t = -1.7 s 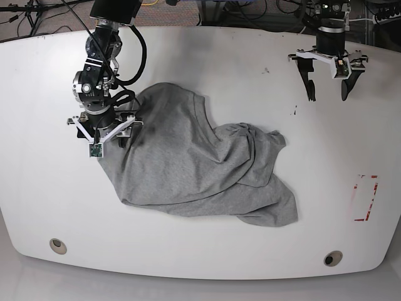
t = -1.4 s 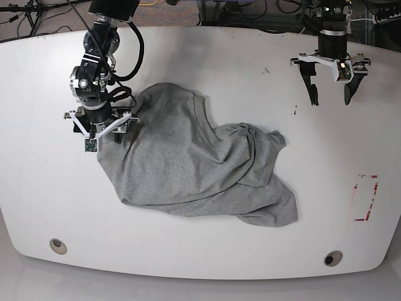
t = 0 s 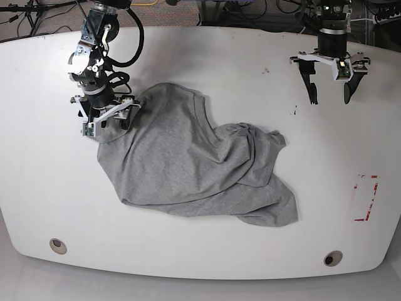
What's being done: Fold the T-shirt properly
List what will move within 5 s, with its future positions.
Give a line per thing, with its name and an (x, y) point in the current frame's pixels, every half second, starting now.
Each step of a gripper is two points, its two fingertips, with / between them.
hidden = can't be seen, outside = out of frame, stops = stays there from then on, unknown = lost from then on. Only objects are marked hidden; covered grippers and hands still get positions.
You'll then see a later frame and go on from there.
robot's left gripper: (346, 105)/(317, 106) (346, 106)/(316, 107) (347, 108)/(317, 108) (348, 107)/(318, 108) (343, 111)/(313, 111) (337, 128)/(306, 129) (333, 134)/(305, 134) (329, 124)/(301, 124) stops
robot's right gripper: (124, 129)/(105, 127) (121, 131)/(114, 131) (127, 134)/(121, 135) (125, 134)/(122, 135) (110, 132)/(110, 132) (101, 131)/(96, 131) (104, 151)/(100, 151) (113, 148)/(111, 148) (131, 143)/(124, 144) (129, 138)/(121, 139) (121, 145)/(113, 146)

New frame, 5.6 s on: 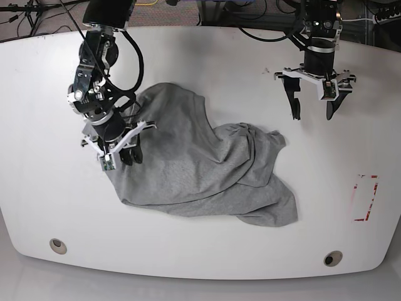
robot's left gripper: (329, 121)/(300, 121) (328, 121)/(299, 121) (330, 124)/(301, 124) (331, 126)/(302, 127) (334, 127)/(304, 127) (336, 128)/(307, 128) (336, 127)/(306, 128) (337, 129)/(307, 129) stops
robot's right gripper: (138, 163)/(130, 164) (147, 170)/(129, 175) (143, 152)/(119, 158) (140, 149)/(115, 155) (172, 148)/(148, 157) (182, 133)/(159, 143) (180, 141)/(157, 151) (194, 140)/(172, 152) (193, 134)/(172, 147) (200, 139)/(178, 151) (206, 153)/(184, 165)

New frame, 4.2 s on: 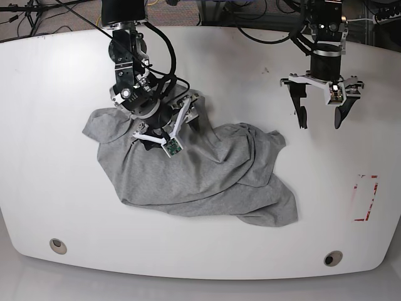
robot's left gripper: (337, 130)/(307, 130) (337, 130)/(307, 131) (338, 131)/(308, 131) (338, 132)/(308, 132) (338, 132)/(308, 133) (339, 133)/(308, 133) (340, 133)/(309, 134) (340, 134)/(309, 135) stops
robot's right gripper: (196, 134)/(174, 147) (202, 147)/(180, 159) (204, 157)/(182, 169) (198, 168)/(177, 179) (211, 169)/(190, 180) (216, 159)/(194, 171) (211, 146)/(191, 156) (202, 152)/(199, 153) (201, 150)/(197, 152) (199, 145)/(197, 146) (192, 147)/(190, 148)

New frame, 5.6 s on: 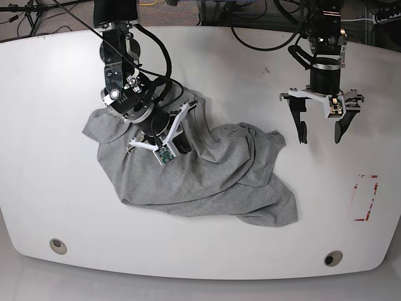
grey T-shirt: (190, 158) (190, 158) (190, 158) (190, 158) (190, 158) (190, 158) (190, 159) (190, 162) (196, 169) (207, 180) (212, 189)
robot's left gripper: (337, 144)/(307, 144) (334, 131)/(305, 131) (338, 129)/(310, 128) (339, 130)/(310, 130) (339, 130)/(311, 130) (339, 131)/(311, 130) (339, 131)/(311, 130) (339, 131)/(311, 130) (332, 137)/(303, 134) (316, 138)/(288, 133) (311, 137)/(283, 131)
robot's right gripper: (188, 152)/(187, 153) (189, 148)/(174, 156) (185, 138)/(170, 147) (202, 124)/(180, 140) (211, 106)/(187, 129) (207, 97)/(185, 119) (197, 108)/(190, 114) (191, 112)/(189, 114) (195, 166)/(193, 168) (199, 249)/(197, 251) outside

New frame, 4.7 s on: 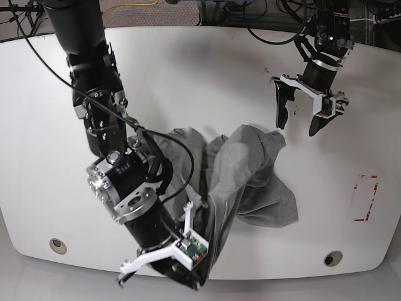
grey T-shirt: (212, 185) (212, 193) (213, 201) (213, 206) (212, 205) (212, 205) (211, 204) (212, 205) (202, 208) (214, 216) (237, 240)
robot's left gripper: (311, 137)/(283, 131) (323, 149)/(295, 144) (338, 175)/(313, 177) (322, 177)/(301, 183) (300, 187)/(282, 195) (290, 195)/(275, 206) (275, 195)/(270, 199) (280, 192)/(280, 192) (301, 188)/(300, 188) (335, 212)/(334, 213) (377, 249)/(377, 249)
robot's right gripper: (195, 289)/(193, 291) outside outside outside outside outside outside outside outside outside outside

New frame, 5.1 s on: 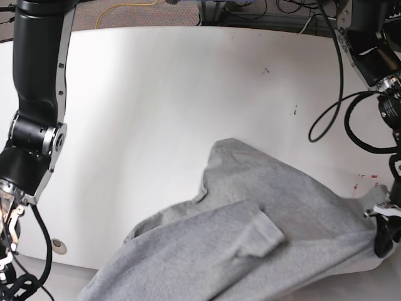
grey T-shirt: (241, 246) (266, 282) (247, 274) (225, 238) (222, 170) (232, 150) (240, 132) (244, 121) stops
robot's left gripper: (388, 259)/(388, 259) outside outside (391, 235)/(391, 236) (360, 145)/(360, 145) (358, 100)/(357, 100) (368, 82)/(367, 83) (373, 85)/(368, 86) (380, 88)/(356, 89) (388, 107)/(363, 108) (399, 138)/(374, 141)
robot's right gripper: outside outside outside outside (49, 209)/(46, 210) (65, 150)/(63, 151) (81, 115)/(79, 116) (90, 104)/(88, 105) (99, 94)/(96, 95) (108, 84)/(86, 90) (102, 91)/(79, 96)

